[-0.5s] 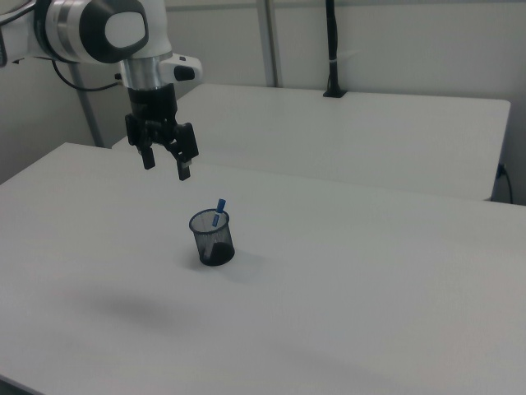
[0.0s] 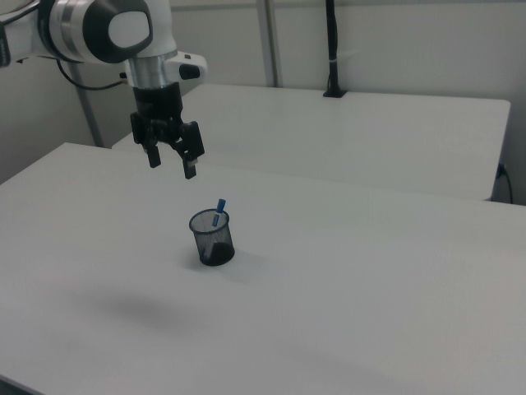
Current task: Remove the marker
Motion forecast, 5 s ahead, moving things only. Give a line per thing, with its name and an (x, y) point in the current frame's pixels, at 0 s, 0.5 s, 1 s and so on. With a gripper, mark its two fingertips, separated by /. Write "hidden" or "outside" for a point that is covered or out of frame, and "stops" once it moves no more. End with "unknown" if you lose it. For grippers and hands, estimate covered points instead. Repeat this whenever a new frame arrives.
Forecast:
blue and white marker: (215, 230) (215, 230) (215, 230) (215, 230) (215, 230) (214, 229) (213, 229) (216, 215) (221, 195) (203, 193) (158, 211)
gripper: (191, 176)/(159, 166) (191, 175)/(156, 167) (190, 176)/(155, 168) (209, 174)/(177, 168) (230, 187)/(202, 182) (234, 197)/(211, 192) (229, 203)/(215, 200) (227, 202)/(221, 200) (234, 178)/(228, 177) (228, 138)/(222, 137) (177, 145)/(171, 143)

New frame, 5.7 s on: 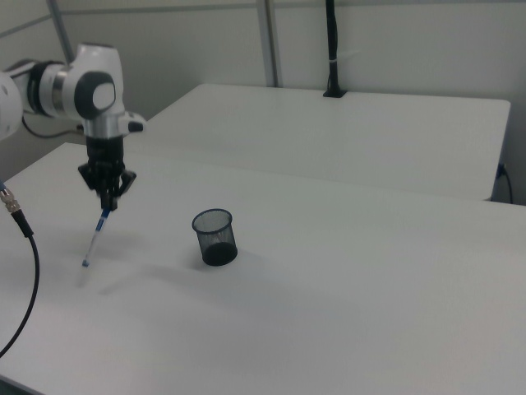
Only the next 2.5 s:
blue and white marker: (97, 235) (98, 250) (98, 265) (99, 278) stops
gripper: (114, 210)/(107, 208) (109, 244)/(103, 242) (123, 251)/(111, 247) (134, 239)/(111, 233) (163, 184)/(133, 177) (180, 166)/(151, 157)

